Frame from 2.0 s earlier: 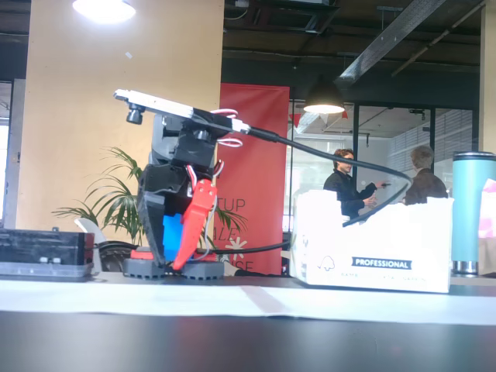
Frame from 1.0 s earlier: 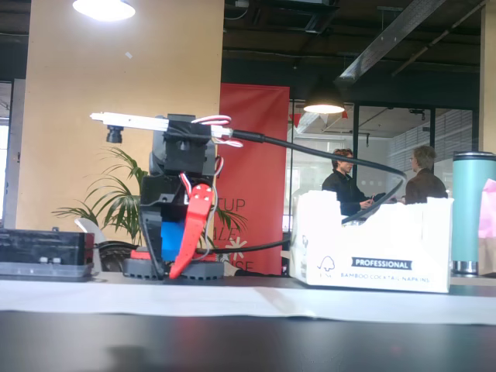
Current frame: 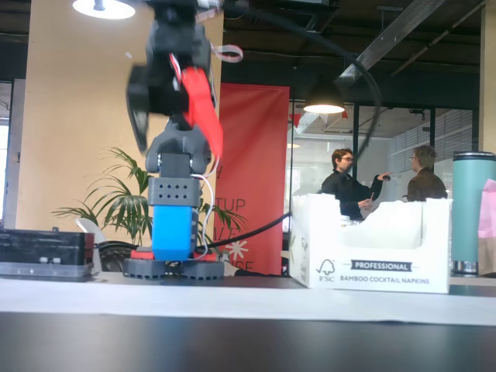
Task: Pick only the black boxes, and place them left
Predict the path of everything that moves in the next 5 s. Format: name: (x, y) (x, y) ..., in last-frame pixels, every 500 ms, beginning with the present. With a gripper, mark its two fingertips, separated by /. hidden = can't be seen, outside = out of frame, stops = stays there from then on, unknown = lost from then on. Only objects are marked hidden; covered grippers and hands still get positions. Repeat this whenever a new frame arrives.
black and white box: hidden hidden hidden (51, 220) (168, 146) (283, 129) (361, 169) (386, 239) (391, 253) stops
black and white box: hidden hidden hidden hidden hidden hidden hidden (2, 250) (10, 252) (36, 253) (71, 255)
green cube: hidden (23, 283) (66, 284) (124, 286) (171, 286) (226, 288) (279, 290) (325, 292) (365, 294) (398, 294) (437, 296)
yellow cube: hidden hidden hidden hidden hidden hidden (25, 272) (62, 273) (97, 275) (126, 275) (159, 276)
gripper: (155, 175)/(222, 179) (39, 95)/(141, 126) outside/(47, 174) outside/(61, 301) (75, 231)/(110, 236) (312, 127)/(340, 112) (362, 198)/(388, 193) (368, 209)/(430, 205) (258, 104)/(338, 96) (127, 117)/(227, 120) (45, 152)/(185, 182)

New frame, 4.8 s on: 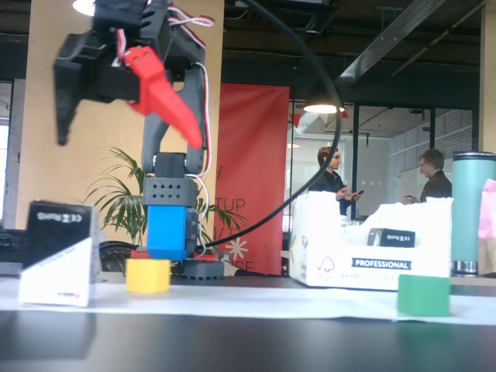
black and white box: (60, 254) (88, 257) (123, 259) (159, 260) (174, 261) (174, 261) (179, 230) (280, 133) (358, 109) (362, 185) (367, 237)
black and white box: hidden hidden hidden hidden hidden hidden hidden hidden (2, 247) (14, 248) (35, 249)
green cube: (423, 295) (457, 296) (481, 297) (494, 298) hidden hidden hidden hidden hidden hidden hidden
yellow cube: (148, 276) (176, 276) (207, 277) (236, 278) (249, 279) (259, 279) (266, 280) (290, 281) (318, 282) (343, 283) (366, 284)
orange cube: hidden hidden hidden (2, 278) (8, 279) (13, 280) (22, 280) (54, 281) (89, 282) (122, 283) (152, 284)
gripper: (80, 152)/(209, 170) (15, 211)/(161, 242) (125, 316)/(132, 317) (143, 125)/(246, 157) (99, 180)/(229, 238) (147, 283)/(266, 301) (144, 304)/(194, 308) (316, 84)/(351, 69) (363, 119)/(385, 106) (360, 194)/(385, 191) (343, 201)/(397, 203)

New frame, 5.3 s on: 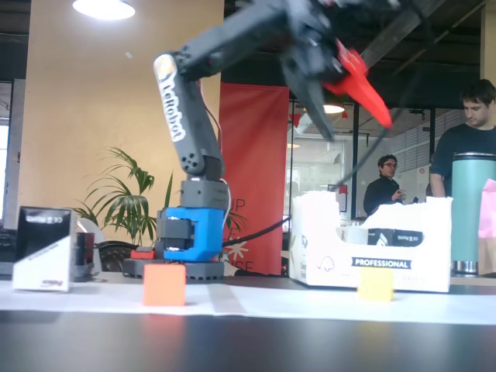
black and white box: (45, 250) (73, 251) (101, 252) (137, 242) (209, 191) (280, 139) (335, 127) (365, 172) (387, 211) (401, 237) (401, 237)
yellow cube: (376, 284) (401, 286) (425, 287) (448, 288) (465, 288) (481, 289) (491, 289) hidden hidden hidden hidden
orange cube: (164, 284) (196, 286) (227, 287) (256, 288) (277, 289) (298, 289) (321, 290) (349, 292) (375, 293) (404, 294) (441, 295)
gripper: (340, 154)/(399, 147) (162, 104)/(256, 114) (70, 149)/(177, 169) (90, 230)/(196, 248) (128, 291)/(177, 295) (216, 201)/(251, 200) (333, 148)/(361, 141) (362, 186)/(389, 184) (361, 219)/(422, 224) (400, 175)/(447, 159) (287, 59)/(287, 59)

